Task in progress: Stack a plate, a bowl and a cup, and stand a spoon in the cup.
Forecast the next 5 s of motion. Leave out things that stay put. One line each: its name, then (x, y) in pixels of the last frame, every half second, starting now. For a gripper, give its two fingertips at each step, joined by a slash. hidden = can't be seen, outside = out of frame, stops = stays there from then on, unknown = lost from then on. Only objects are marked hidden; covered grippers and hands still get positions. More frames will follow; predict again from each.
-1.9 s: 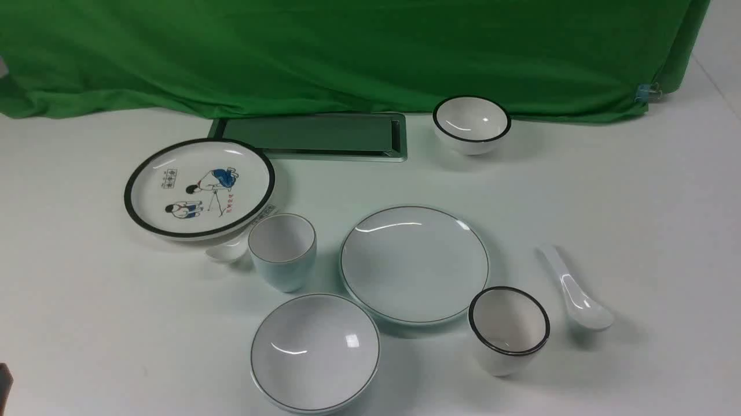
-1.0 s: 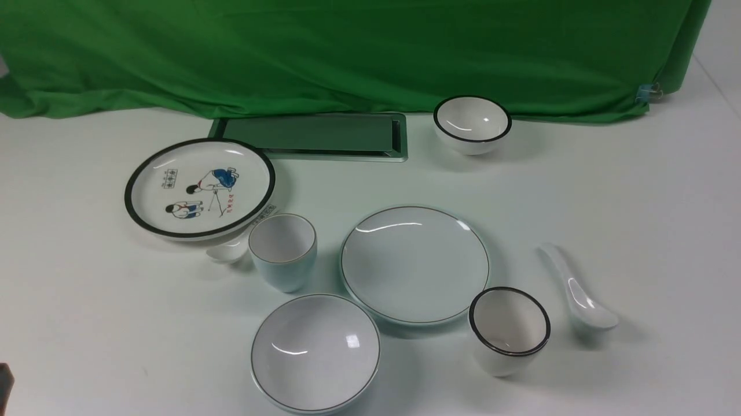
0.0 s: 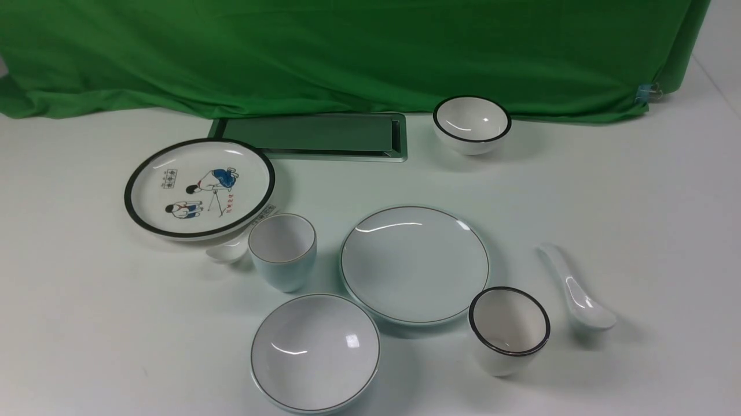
pale blue bowl with thin rim: (315, 355) (315, 355) (315, 355) (315, 355) (363, 293) (413, 252) (431, 253) stops
pale blue cup with thin rim: (282, 252) (282, 252) (282, 252) (282, 252) (282, 252) (282, 252) (282, 252) (282, 252) (282, 252) (360, 195) (432, 244)
robot's left gripper: outside outside (109, 281)/(114, 282) (240, 342)/(290, 361) (288, 320)/(289, 320) (391, 211)/(393, 211) (380, 231)/(395, 235) (259, 171)/(302, 191) (257, 231)/(279, 239) (358, 165)/(360, 166) (407, 218)/(409, 219)
robot's right gripper: outside outside (705, 312)/(706, 311) (680, 344)/(681, 342) (671, 330)/(674, 327) (668, 324)/(671, 321) (661, 307)/(665, 303) (653, 287)/(660, 281) (653, 290)/(662, 282) (659, 283)/(669, 275) (623, 255)/(639, 246)

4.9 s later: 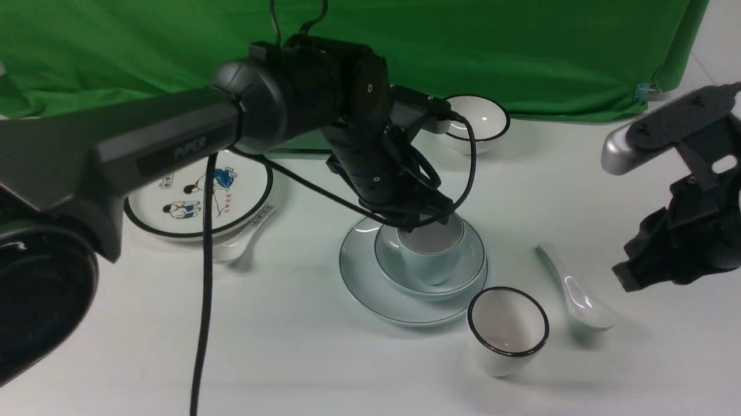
plain white ceramic spoon: (577, 291) (577, 291) (581, 275) (580, 178) (440, 119) (413, 181) (432, 198) (421, 208) stops
robot's left gripper: (410, 223)/(412, 224) (401, 206)/(416, 214) (389, 47)/(432, 65) (279, 41)/(283, 43) (216, 222)/(218, 223) (172, 272)/(175, 273) (167, 291)/(170, 292) (41, 381)/(43, 383) outside stops
robot's right gripper: (633, 252)/(646, 244) (583, 250)/(622, 232) (535, 279)/(562, 268) (547, 153)/(561, 148) (419, 88)/(434, 79) (390, 155)/(404, 147) (414, 158)/(434, 149) (449, 112)/(457, 109) (627, 113)/(629, 111) (677, 185)/(683, 180) (701, 239)/(702, 239)

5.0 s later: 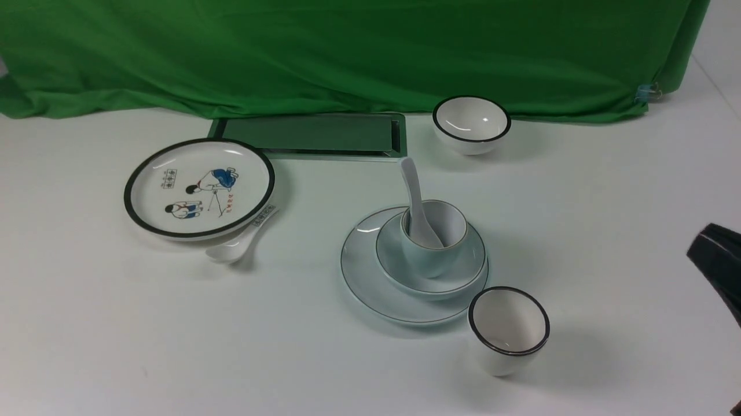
robot's right gripper: (701, 239)/(702, 239) outside outside outside outside outside stops

